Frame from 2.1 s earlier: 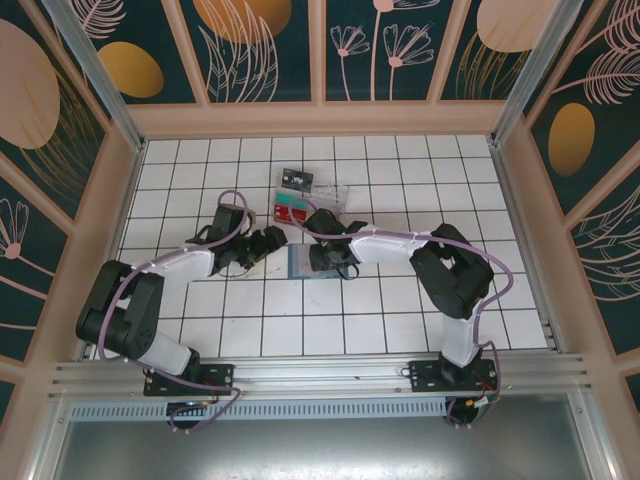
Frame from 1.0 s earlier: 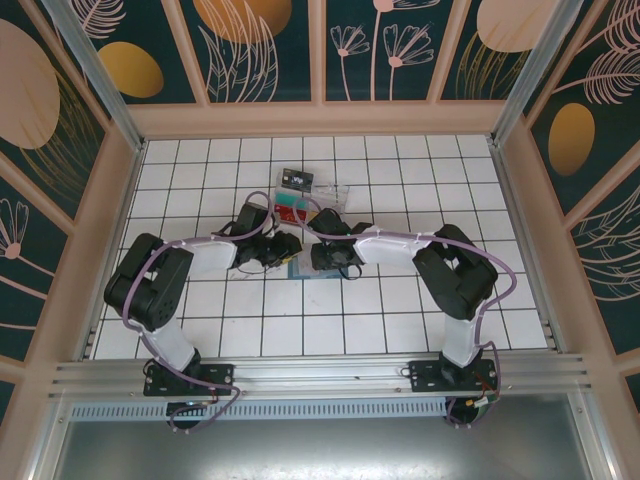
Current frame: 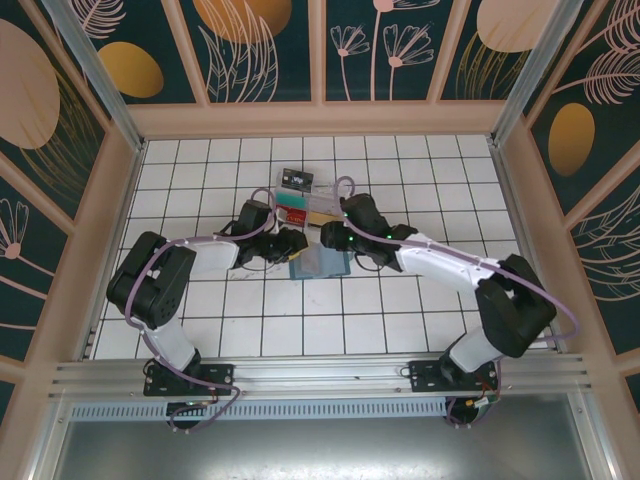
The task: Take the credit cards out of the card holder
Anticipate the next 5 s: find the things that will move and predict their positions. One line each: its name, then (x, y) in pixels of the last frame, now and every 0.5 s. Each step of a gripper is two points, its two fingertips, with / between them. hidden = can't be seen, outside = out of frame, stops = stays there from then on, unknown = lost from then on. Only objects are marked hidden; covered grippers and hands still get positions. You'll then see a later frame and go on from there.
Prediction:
white card with black stripe: (311, 258) (326, 258) (326, 258) (326, 258) (326, 258) (328, 257) (329, 256) (321, 250) (312, 243) (302, 235) (304, 221)
robot's left gripper: (303, 250)/(309, 246) (327, 249)/(335, 242) (308, 239)/(316, 233) (307, 252)/(314, 247) (313, 254)/(319, 251) (316, 257)/(322, 253) (318, 256)/(322, 254) (319, 255)/(320, 255) (309, 256)/(309, 256) (292, 238)/(293, 238) (301, 208)/(302, 208)
robot's right gripper: (325, 234)/(339, 235) (352, 226)/(366, 229) (344, 230)/(352, 232) (332, 252)/(338, 252) (336, 259)/(340, 260) (336, 259)/(340, 259) (336, 259)/(340, 259) (336, 258)/(340, 259) (337, 258)/(340, 259) (329, 234)/(339, 237) (331, 205)/(339, 211)

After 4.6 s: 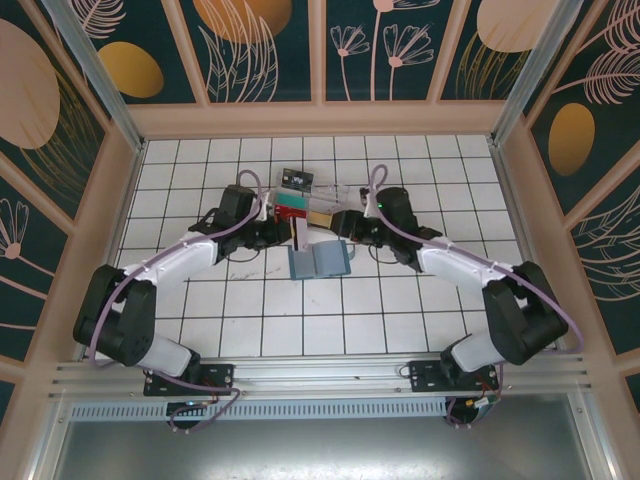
white card with black stripe: (300, 234) (305, 218) (311, 202) (319, 187) (330, 175) (336, 172) (324, 190) (320, 196) (321, 198) (322, 200) (323, 203)
robot's left gripper: (292, 234)/(293, 233) (303, 202)/(304, 202) (305, 193)/(305, 193) (303, 195)/(303, 194) (253, 225)/(276, 207) (230, 230)/(256, 212) (233, 236)/(259, 218) (237, 238)/(263, 220) stops
robot's right gripper: (330, 223)/(341, 227) (329, 202)/(335, 209) (326, 195)/(327, 200) (324, 196)/(324, 196) (347, 177)/(347, 177) (342, 174)/(342, 174) (333, 194)/(333, 193) (328, 205)/(328, 204) (331, 201)/(331, 201) stops

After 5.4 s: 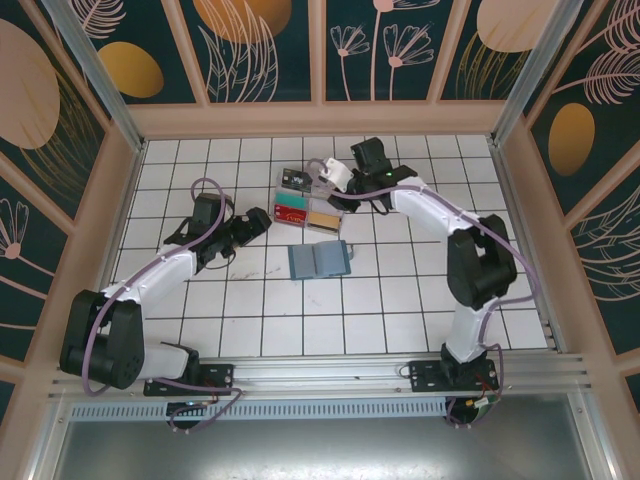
robot's left gripper: (241, 240)/(266, 222) (244, 244)/(267, 227) (245, 244)/(268, 226) (257, 243)/(273, 228) (292, 257)/(301, 249) (300, 259)/(308, 253) (304, 257)/(312, 250) (327, 249)/(334, 242) (328, 253)/(335, 248) (287, 247)/(295, 241) (286, 254)/(294, 247)
robot's right gripper: (330, 199)/(333, 193) (311, 235)/(321, 230) (311, 265)/(331, 259) (319, 263)/(334, 259) (319, 262)/(334, 259) (322, 261)/(333, 259) (324, 260)/(336, 259) (353, 229)/(366, 232) (352, 228)/(365, 231) (323, 246)/(333, 247) (314, 261)/(334, 257)

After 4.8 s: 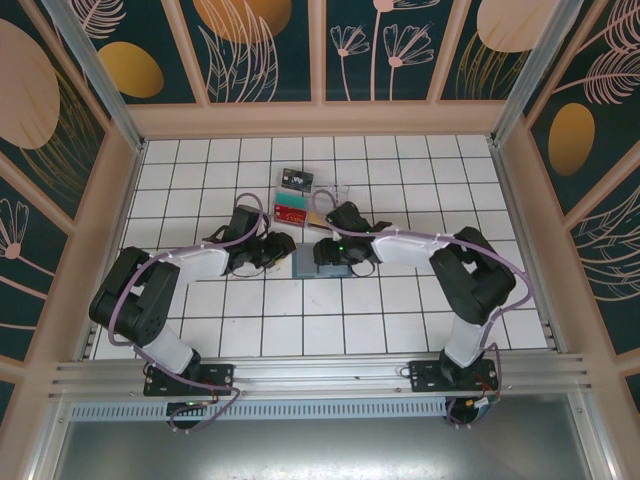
robot's left gripper: (286, 255)/(294, 248) (286, 253)/(295, 246) (292, 254)/(300, 247) (300, 260)/(307, 254) (299, 260)/(306, 254) (304, 260)/(311, 255) (334, 247)/(340, 242) (331, 250)/(338, 246) (301, 239)/(307, 234) (295, 246)/(297, 244) (298, 255)/(301, 254)
robot's right gripper: (319, 257)/(335, 257) (316, 260)/(336, 256) (320, 259)/(336, 256) (320, 259)/(336, 255) (321, 258)/(335, 255) (330, 245)/(346, 245) (350, 224)/(366, 227) (351, 223)/(367, 227) (336, 232)/(349, 235) (313, 242)/(320, 243) (316, 253)/(322, 254)

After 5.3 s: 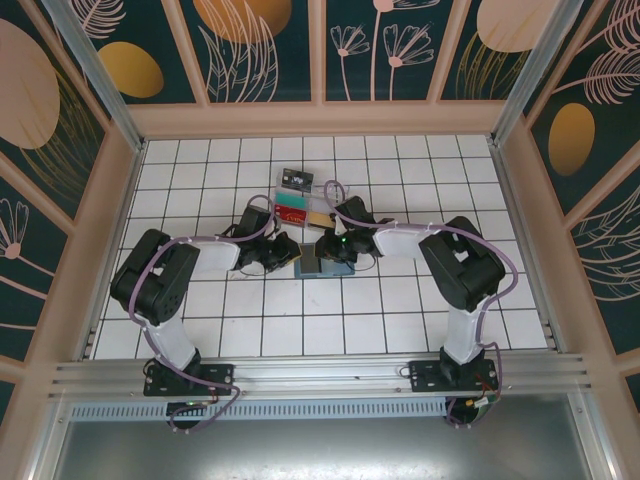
robot's right gripper: (317, 255)/(322, 256) (317, 255)/(323, 257) (318, 256)/(321, 257) (320, 256)/(320, 256) (328, 260)/(329, 260) (323, 255)/(328, 258) (323, 258)/(327, 260) (319, 259)/(323, 261) (319, 259)/(322, 260) (316, 259)/(319, 261) (323, 258)/(323, 258)

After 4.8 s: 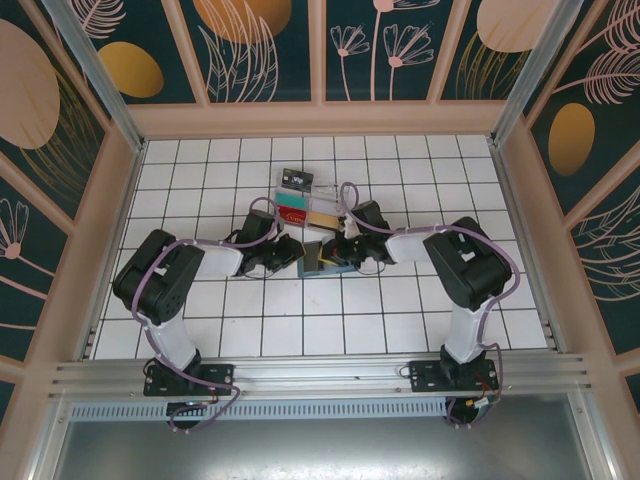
black credit card: (314, 256) (319, 256) (328, 248) (325, 212) (304, 162) (292, 157) (291, 164) (294, 171) (296, 174) (295, 178) (295, 180)
robot's left gripper: (301, 256)/(304, 254) (301, 256)/(305, 254) (303, 252)/(308, 248) (271, 226)/(289, 212) (244, 246)/(267, 228) (239, 237)/(263, 218) (244, 243)/(267, 224) stops
robot's right gripper: (321, 258)/(321, 258) (326, 259)/(326, 259) (339, 254)/(340, 254) (335, 221)/(335, 221) (311, 167)/(312, 167) (301, 153)/(302, 153) (298, 166)/(298, 166) (303, 171)/(303, 171) (304, 174)/(304, 174) (305, 177)/(306, 174) (303, 173)/(306, 169)

